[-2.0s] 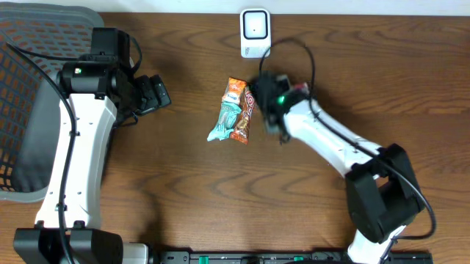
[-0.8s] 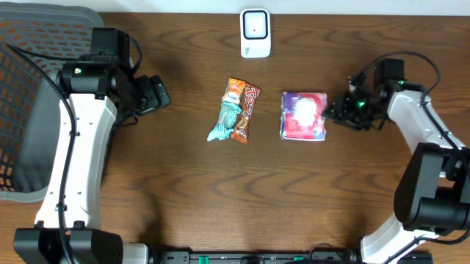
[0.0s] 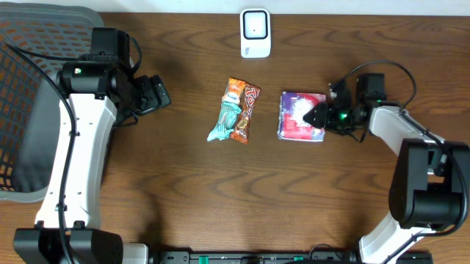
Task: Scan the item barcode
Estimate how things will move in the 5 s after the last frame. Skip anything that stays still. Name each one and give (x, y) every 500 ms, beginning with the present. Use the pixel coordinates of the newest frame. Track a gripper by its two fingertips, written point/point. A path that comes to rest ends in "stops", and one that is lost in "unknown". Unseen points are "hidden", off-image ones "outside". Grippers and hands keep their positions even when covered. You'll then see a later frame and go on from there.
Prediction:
pink and purple packet: (302, 116) (290, 71) (275, 21) (303, 22) (400, 40) (435, 65) (435, 73) stops
robot's right gripper: (305, 118)/(317, 122) (306, 57)/(306, 57) (275, 19)/(275, 19) (300, 21)/(300, 21) (438, 49)/(438, 49) (435, 73)/(440, 80) (413, 6)/(433, 25) (273, 62)/(305, 71) (242, 86)/(275, 86) (246, 93)/(279, 93) (251, 95)/(276, 97)

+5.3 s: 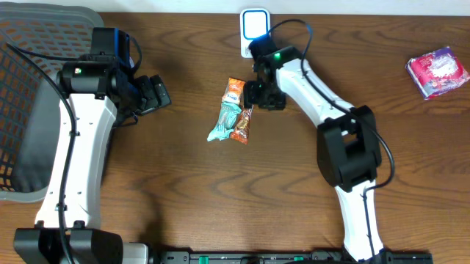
red-brown candy bar: (245, 114) (249, 115) (259, 105) (252, 101) (249, 95) (253, 33) (266, 19) (280, 22) (338, 47) (393, 72) (393, 72)
robot's right gripper: (247, 107)/(267, 108) (250, 114)/(250, 114) (259, 102)/(259, 102) (251, 98)/(251, 98) (247, 100)/(247, 100) (254, 31)/(254, 31) (259, 12)/(259, 12) (272, 15)/(272, 15) (391, 38)/(391, 38) (417, 72)/(421, 72) (388, 65)/(389, 66)

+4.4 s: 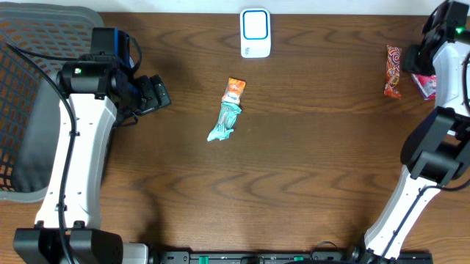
red-brown candy bar: (393, 72) (393, 72) (396, 73) (408, 78) hidden hidden (410, 78) stops
small orange packet: (234, 91) (234, 91) (234, 91) (234, 91) (234, 91) (234, 91) (234, 91) (234, 91) (234, 91) (237, 93) (243, 96)
robot's right gripper: (420, 67)/(421, 67) (391, 65)/(393, 66) (394, 75)/(394, 75) (399, 74)/(404, 75) (294, 53)/(318, 55) (220, 91)/(248, 87) (205, 102)/(236, 94) (216, 89)/(246, 88) (229, 87)/(250, 89) (240, 80)/(256, 84) (222, 86)/(236, 86)

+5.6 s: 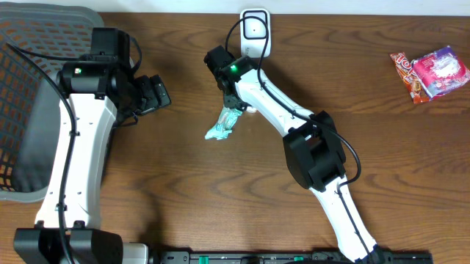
small orange packet: (250, 100) (251, 101) (252, 102) (254, 103) (254, 103) (254, 104) (252, 103) (250, 102) (257, 108) (266, 106) (266, 107)
robot's right gripper: (243, 100)/(256, 98) (242, 97)/(256, 95) (246, 99)/(252, 99) (248, 95)/(248, 95) (247, 85)/(259, 84) (241, 99)/(254, 96) (252, 99)/(252, 99) (247, 95)/(247, 95) (262, 104)/(262, 104) (283, 91)/(293, 96) (265, 107)/(272, 108)

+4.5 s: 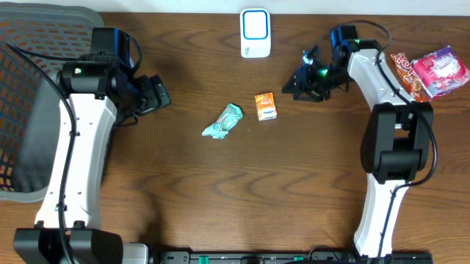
small orange packet: (266, 106) (266, 107) (276, 92) hidden hidden hidden hidden hidden (402, 76) stops
robot's right gripper: (283, 91)/(293, 96) (265, 107)/(272, 108) (276, 102)/(276, 102) (277, 48)/(277, 48) (266, 3)/(266, 3) (263, 20)/(263, 20) (397, 50)/(398, 50) (388, 63)/(409, 65) (282, 60)/(299, 62) (204, 113)/(236, 105) (201, 123)/(234, 116)

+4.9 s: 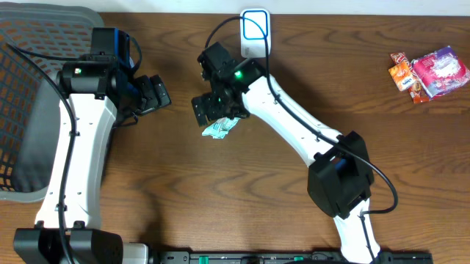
teal packet: (223, 122) (223, 122) (221, 122) (216, 123) (212, 123) (210, 123) (239, 129) (251, 132) (251, 132) (254, 132) (266, 133)
robot's right gripper: (199, 119)/(232, 111) (203, 125)/(235, 122) (216, 119)/(238, 124) (220, 127)/(220, 127) (209, 123)/(209, 123) (209, 123)/(209, 123) (241, 128)/(252, 128) (245, 123)/(262, 120) (247, 119)/(260, 116) (236, 125)/(244, 123) (261, 133)/(272, 130)

